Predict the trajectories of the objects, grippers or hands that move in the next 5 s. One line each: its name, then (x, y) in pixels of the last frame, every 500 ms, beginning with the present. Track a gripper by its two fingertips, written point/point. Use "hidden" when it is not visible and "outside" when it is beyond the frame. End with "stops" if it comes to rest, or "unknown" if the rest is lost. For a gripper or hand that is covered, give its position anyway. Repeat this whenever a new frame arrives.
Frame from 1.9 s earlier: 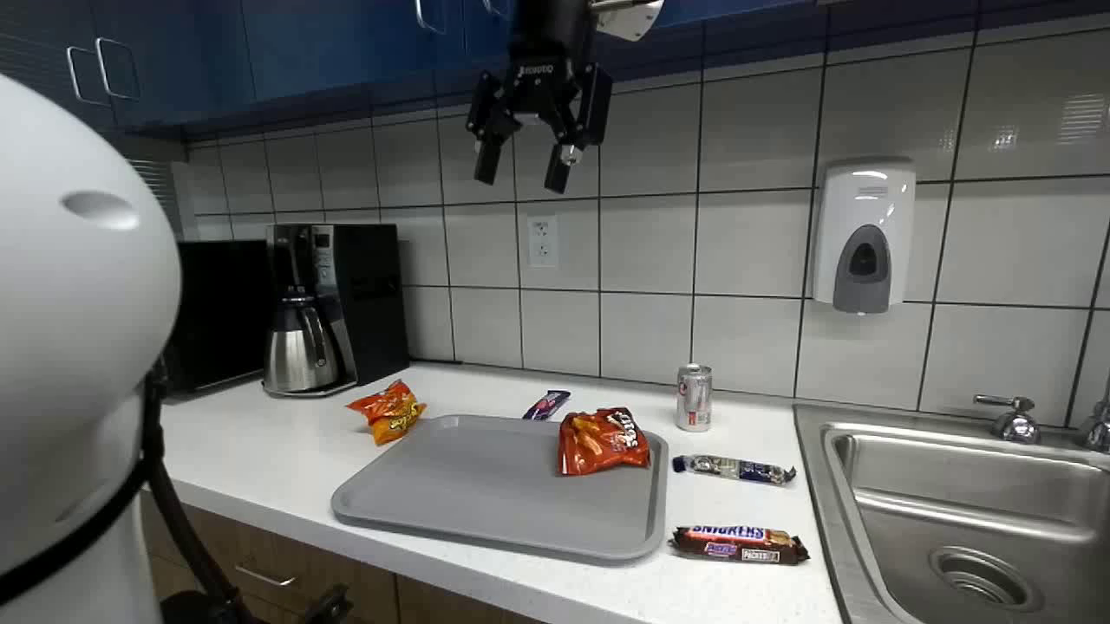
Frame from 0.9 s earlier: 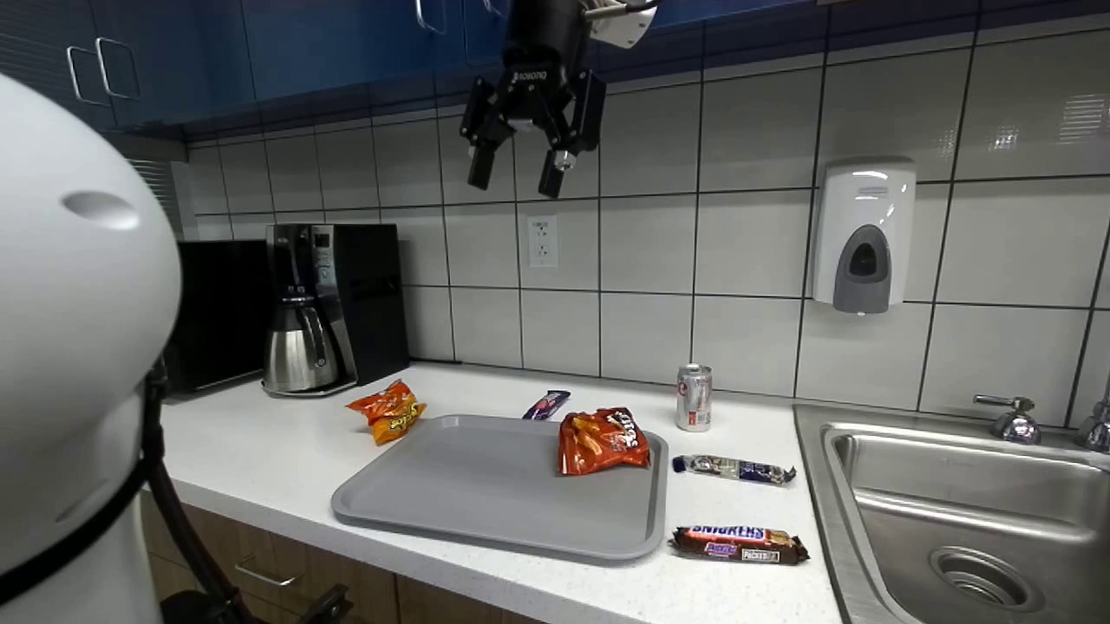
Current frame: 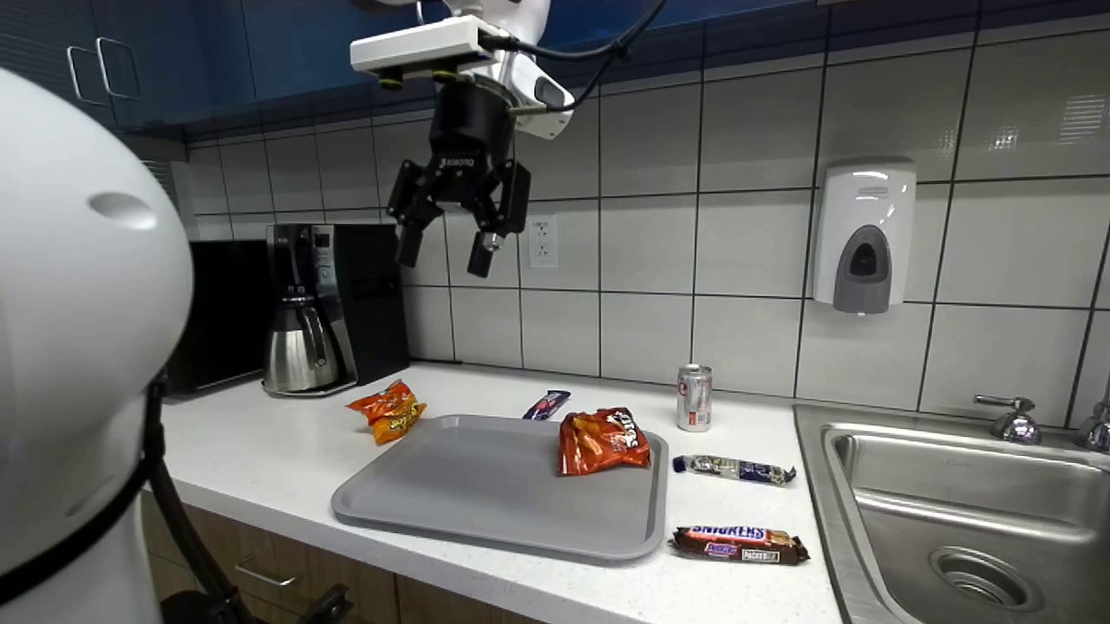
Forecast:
gripper: (480, 276)/(409, 265) (482, 319)/(412, 310) (501, 348)/(434, 338) (516, 366)/(452, 357) (528, 389)/(467, 380) (542, 389)/(485, 380) (554, 387)/(502, 379) (558, 393)/(509, 385) (564, 398)/(517, 392) (569, 401)/(523, 397) (571, 401)/(527, 396)

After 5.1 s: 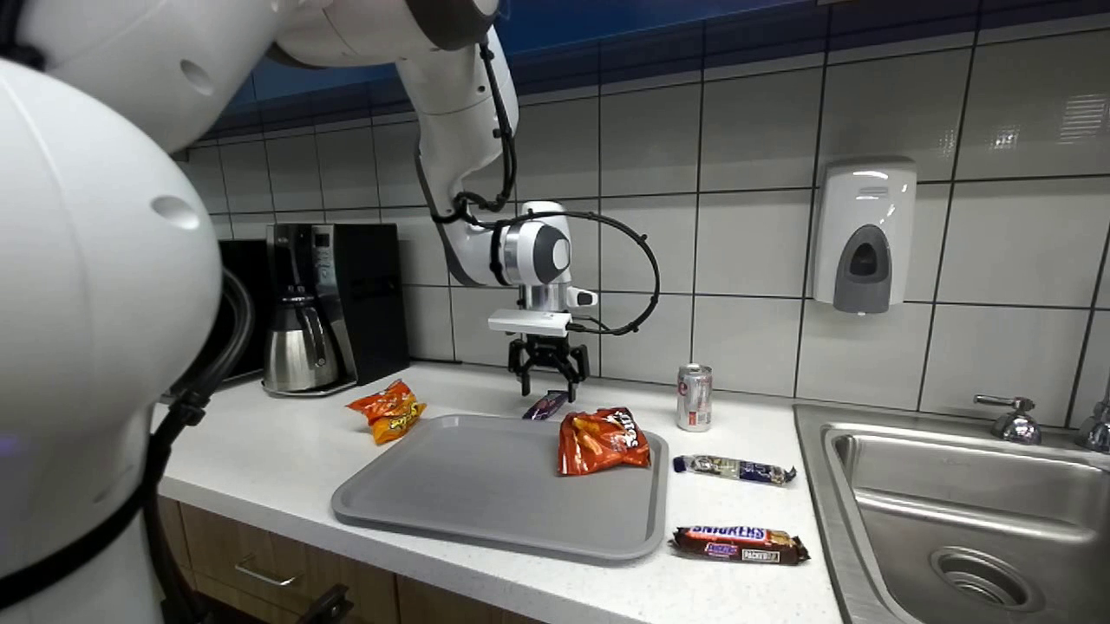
gripper: (571, 401)/(527, 396) (570, 400)/(528, 395) (570, 400)/(528, 395) (570, 400)/(528, 395) (570, 405)/(527, 400) (569, 410)/(527, 405) (564, 410)/(535, 407) (556, 410)/(545, 408) (558, 400)/(548, 400) (558, 390)/(548, 390) (551, 391)/(540, 391)

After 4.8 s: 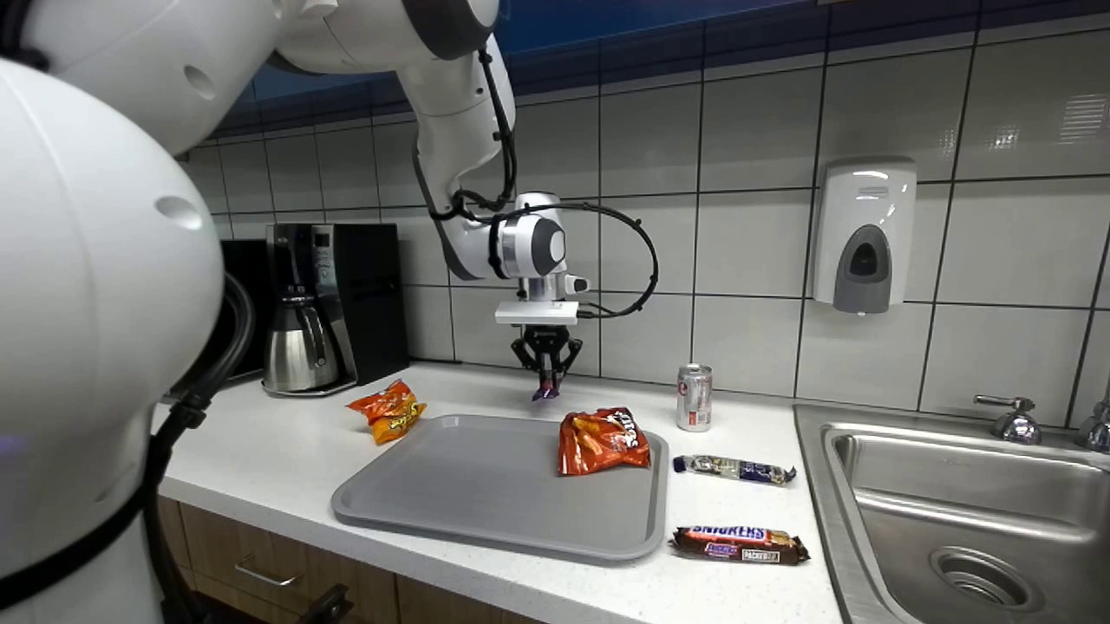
purple snack bar: (548, 387) (531, 394) (508, 402) (484, 425) (468, 442) stops
gripper: (555, 389)/(545, 389) (539, 395)/(529, 395) (516, 405)/(505, 405) (495, 425)/(483, 425) (478, 443)/(465, 443) (480, 446)/(457, 446) (495, 435)/(442, 434) (503, 411)/(450, 409) (543, 395)/(491, 390) (596, 392)/(543, 385) (633, 396)/(579, 386)

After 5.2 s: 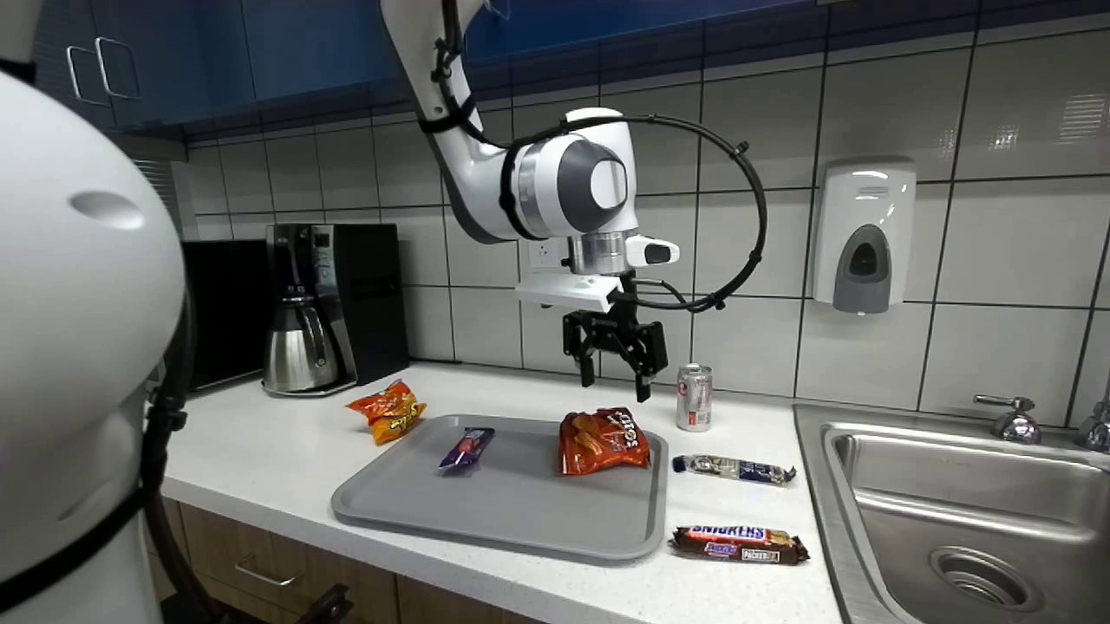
gripper: (643, 399)/(589, 387) (654, 400)/(603, 384) (653, 401)/(603, 386) (657, 399)/(608, 382) (683, 399)/(639, 379) (713, 411)/(677, 387) (722, 426)/(696, 400) (719, 434)/(701, 408) (728, 449)/(713, 422) (737, 463)/(723, 434) (735, 471)/(722, 442)

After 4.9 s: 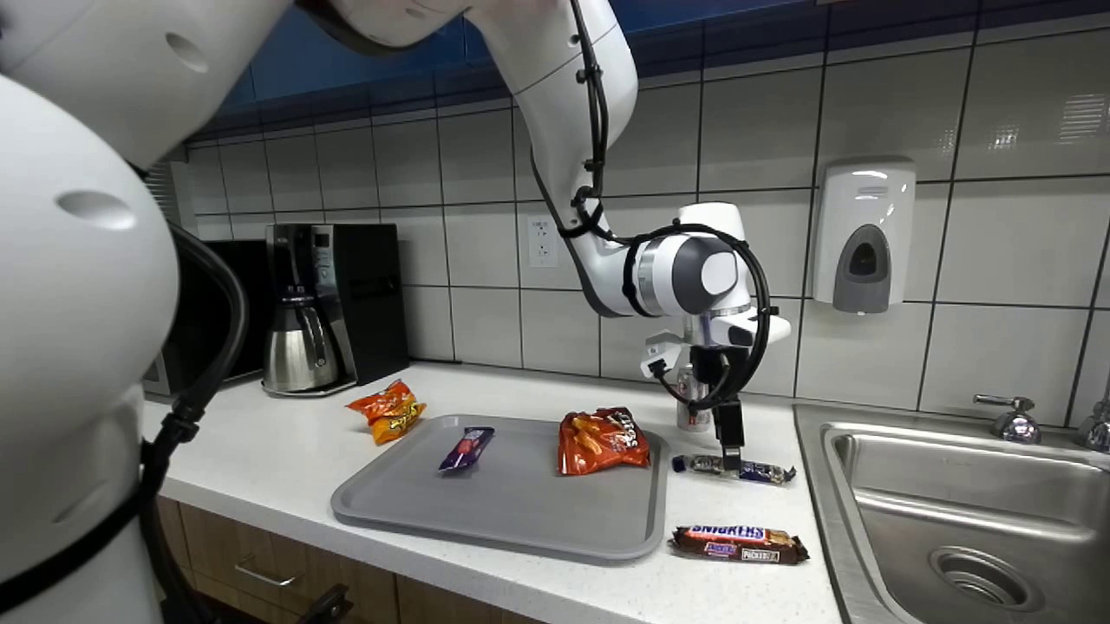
silver and blue snack bar: (734, 470) (734, 470) (734, 467) (734, 463) (735, 456) (727, 434) (706, 426) (670, 434) (636, 446) (602, 459) (586, 467)
gripper: (736, 470)/(723, 441) (734, 472)/(721, 444) (732, 473)/(725, 457) (732, 469)/(728, 459) (733, 460)/(728, 451) (727, 437)/(721, 428) (708, 428)/(701, 419) (670, 437)/(663, 428) (622, 446)/(616, 437) (591, 458)/(585, 449) (586, 469)/(579, 460)

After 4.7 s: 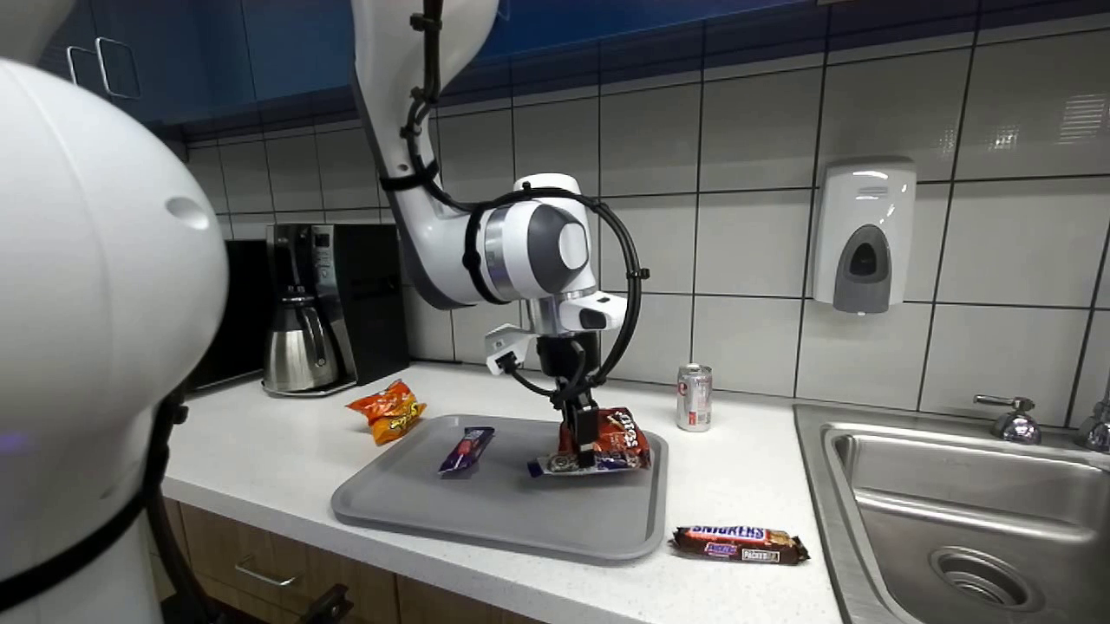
silver and blue snack bar: (586, 465) (586, 470) (588, 479) (591, 489) stops
gripper: (587, 465)/(581, 456) (586, 472)/(580, 462) (594, 477)/(585, 464) (602, 473)/(580, 446) (604, 449)/(579, 420) (616, 435)/(592, 404) (614, 435)/(590, 404) (614, 436)/(590, 405) (633, 439)/(611, 407) (657, 450)/(639, 414) (679, 464)/(667, 423)

